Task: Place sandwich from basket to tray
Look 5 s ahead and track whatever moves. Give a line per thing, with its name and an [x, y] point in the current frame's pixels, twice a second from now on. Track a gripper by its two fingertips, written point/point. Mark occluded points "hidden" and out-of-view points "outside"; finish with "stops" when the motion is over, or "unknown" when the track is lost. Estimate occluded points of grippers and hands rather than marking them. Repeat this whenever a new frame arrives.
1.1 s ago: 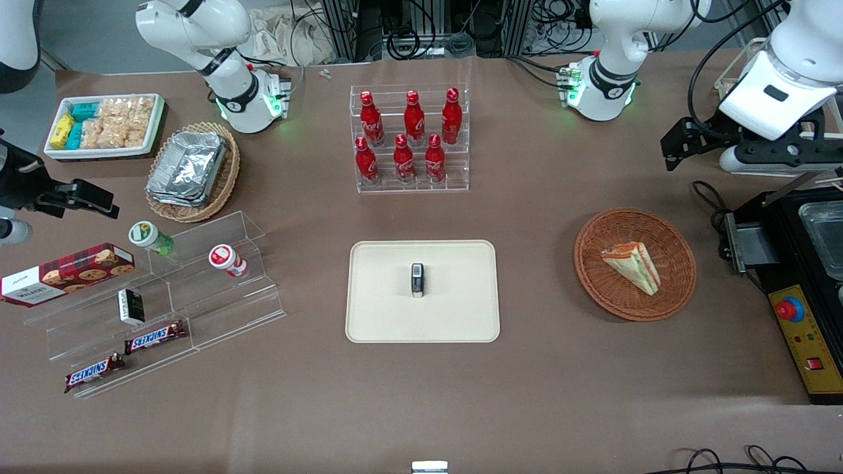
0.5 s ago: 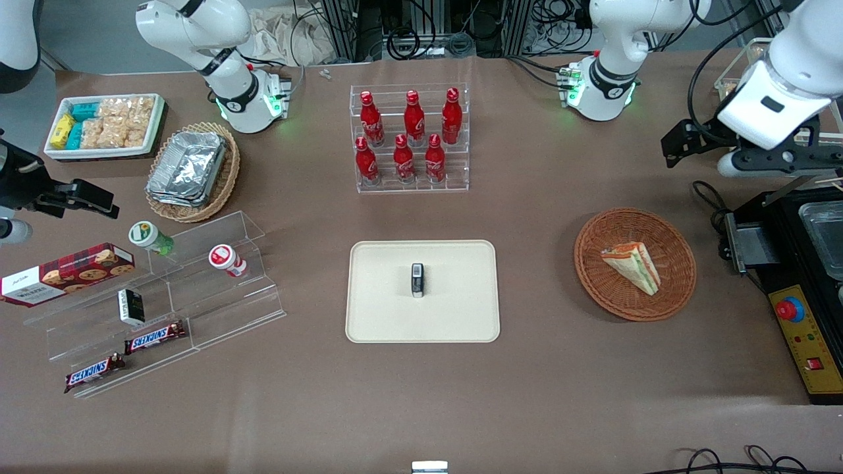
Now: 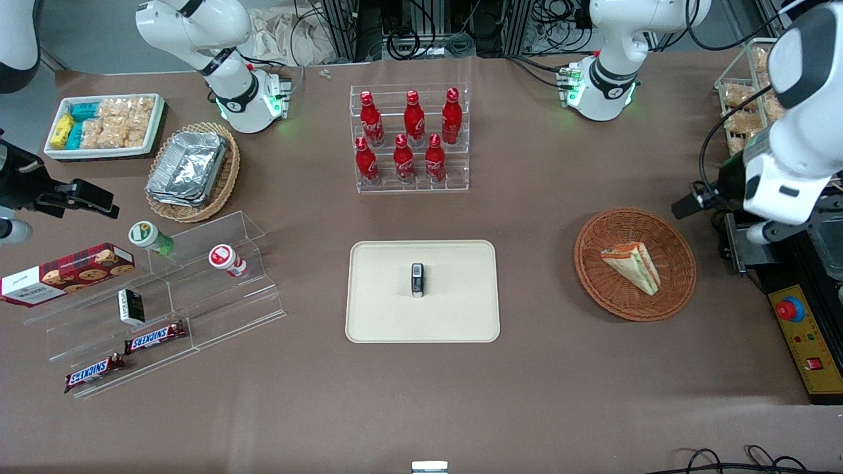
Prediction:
triangular sandwich: [634, 266] [634, 266] [631, 264] [623, 255] [614, 246] [552, 247] [497, 271] [481, 284] stops
gripper: [676, 218]/[717, 198] [635, 254]/[659, 226] [624, 264]/[646, 238] [628, 268]/[638, 256] [642, 237]/[649, 233] [537, 225]/[545, 226] [493, 251]/[500, 252] [478, 272]/[485, 273] [461, 276]/[490, 276] [494, 223]/[539, 219] [645, 174]/[697, 170]

